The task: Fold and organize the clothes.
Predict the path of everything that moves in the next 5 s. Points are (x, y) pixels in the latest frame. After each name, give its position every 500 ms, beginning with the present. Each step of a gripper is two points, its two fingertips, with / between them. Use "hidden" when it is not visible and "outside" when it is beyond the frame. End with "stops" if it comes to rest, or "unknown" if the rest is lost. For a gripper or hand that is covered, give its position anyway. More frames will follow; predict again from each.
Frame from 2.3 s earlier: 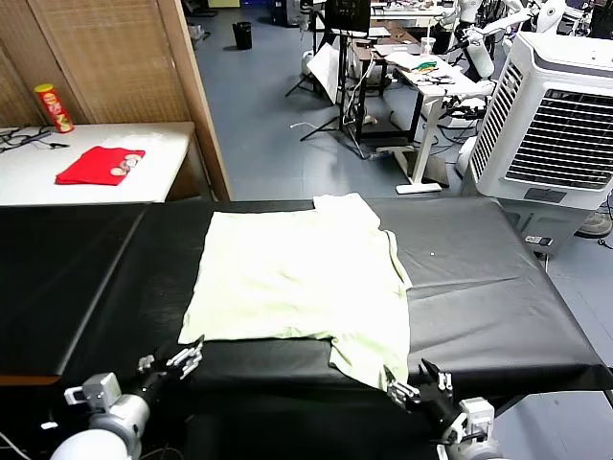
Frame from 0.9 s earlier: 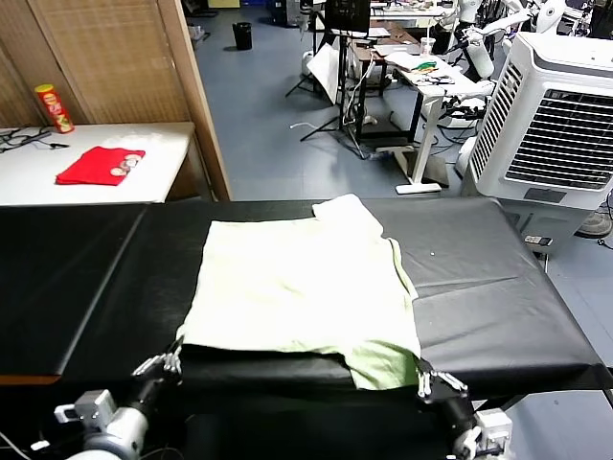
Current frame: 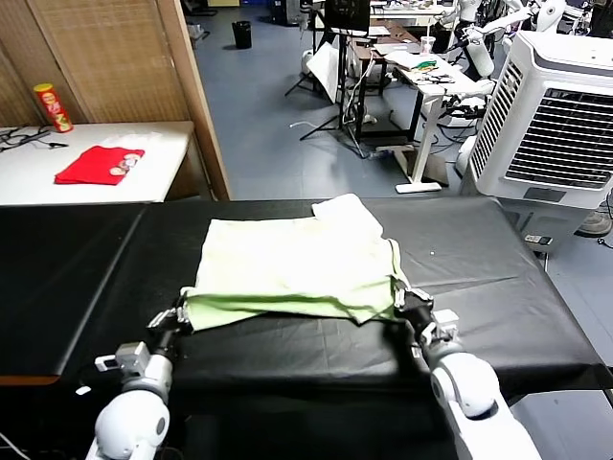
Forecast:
light green shirt: (298, 264) (298, 264) (298, 264) (299, 271) (300, 283) (301, 295) (301, 299) stops
robot's left gripper: (186, 297)/(188, 297) (189, 299)/(195, 298) (175, 316)/(211, 313) (194, 325)/(204, 324) (186, 324)/(189, 324) (179, 350)/(183, 350) (155, 362)/(190, 367) (158, 283)/(194, 280) (188, 248)/(219, 244) (197, 250)/(226, 245) (212, 249)/(218, 248)
robot's right gripper: (392, 269)/(390, 270) (396, 266)/(381, 270) (412, 295)/(382, 303) (398, 306)/(393, 308) (407, 320)/(404, 321) (412, 354)/(409, 355) (435, 339)/(397, 350) (427, 244)/(391, 251) (399, 216)/(369, 221) (385, 223)/(358, 227) (369, 231)/(360, 232)

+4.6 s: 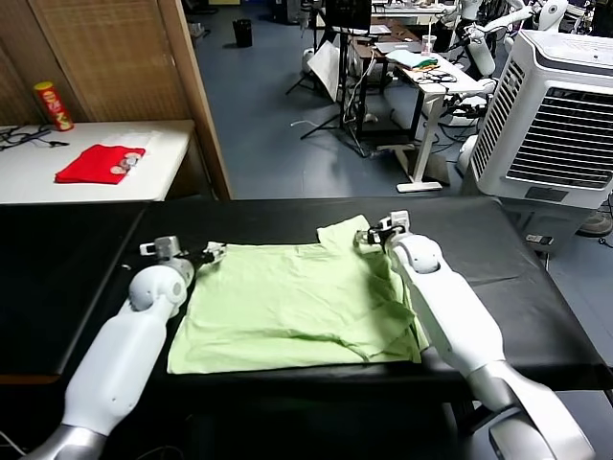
light green shirt: (300, 304) (300, 304) (299, 303) (299, 304) (298, 323) (299, 329) stops
robot's left gripper: (199, 250)/(226, 245) (214, 249)/(217, 249) (208, 244)/(210, 244) (185, 254)/(188, 254) (167, 292)/(170, 292) (170, 327)/(173, 328) (157, 335)/(193, 335) (167, 309)/(201, 305) (177, 312)/(197, 309) (178, 301)/(181, 300) (184, 310)/(212, 303)
robot's right gripper: (383, 225)/(356, 229) (366, 231)/(363, 231) (375, 218)/(372, 218) (402, 242)/(400, 243) (402, 279)/(400, 280) (409, 301)/(406, 302) (429, 291)/(396, 300) (417, 264)/(383, 272) (404, 273)/(380, 278) (388, 279)/(385, 279) (388, 279)/(385, 279)

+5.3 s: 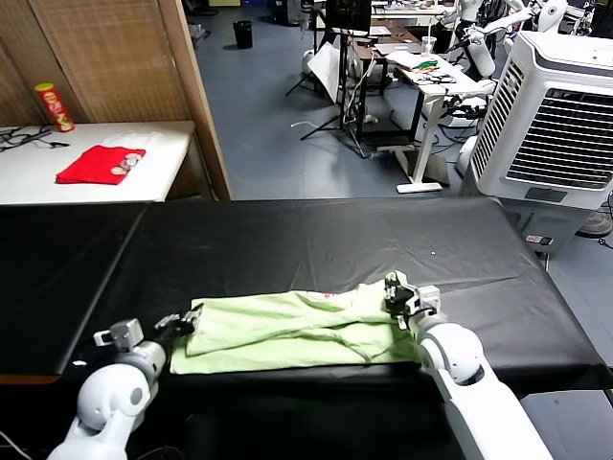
light green shirt: (302, 330) (294, 324) (288, 319) (284, 319) (262, 317) (239, 315) (236, 313) (262, 312) (282, 311) stops
robot's left gripper: (194, 308)/(205, 306) (185, 296)/(188, 295) (157, 293)/(190, 291) (165, 331)/(199, 325) (185, 332)/(190, 330) (129, 309)/(133, 310) (172, 304)/(176, 304) (271, 299)/(274, 299) (301, 299)/(306, 298) (269, 288)/(300, 285) (213, 302)/(245, 296)
robot's right gripper: (387, 278)/(385, 279) (385, 270)/(382, 271) (410, 268)/(378, 274) (407, 269)/(372, 277) (404, 266)/(370, 274) (401, 267)/(366, 275) (405, 274)/(370, 281) (411, 284)/(375, 289) (405, 283)/(369, 289) (372, 280)/(338, 290) (347, 287)/(316, 304)

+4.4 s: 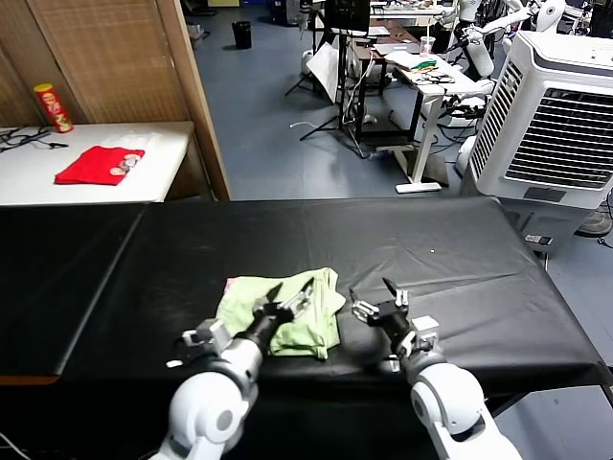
light green shirt: (281, 313) (281, 313) (281, 313) (279, 313) (276, 313) (197, 303) (119, 292) (137, 298) (178, 308) (203, 313) (211, 312)
robot's left gripper: (286, 292)/(314, 288) (216, 299)/(249, 295) (209, 311)/(235, 299) (221, 320)/(237, 302) (226, 310)/(228, 308) (170, 295)/(173, 294) (61, 261)/(66, 262) (171, 280)/(175, 280) (244, 295)/(255, 298) (225, 284)/(263, 295) (203, 290)/(243, 297)
robot's right gripper: (380, 280)/(346, 289) (344, 287)/(313, 303) (351, 272)/(318, 285) (355, 270)/(320, 283) (355, 273)/(319, 285) (365, 274)/(329, 285) (362, 274)/(326, 286) (371, 283)/(334, 294) (358, 289)/(323, 301) (304, 317)/(272, 327) (273, 322)/(259, 326)

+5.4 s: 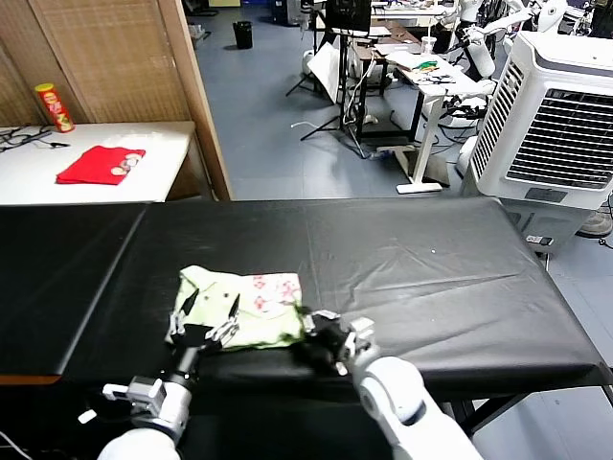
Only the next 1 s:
light green shirt: (238, 309) (249, 308) (260, 308)
robot's left gripper: (200, 296)/(240, 302) (195, 308)/(234, 312) (174, 328)/(214, 331)
robot's right gripper: (290, 309)/(287, 310) (366, 274)/(335, 290) (422, 320)/(382, 329)

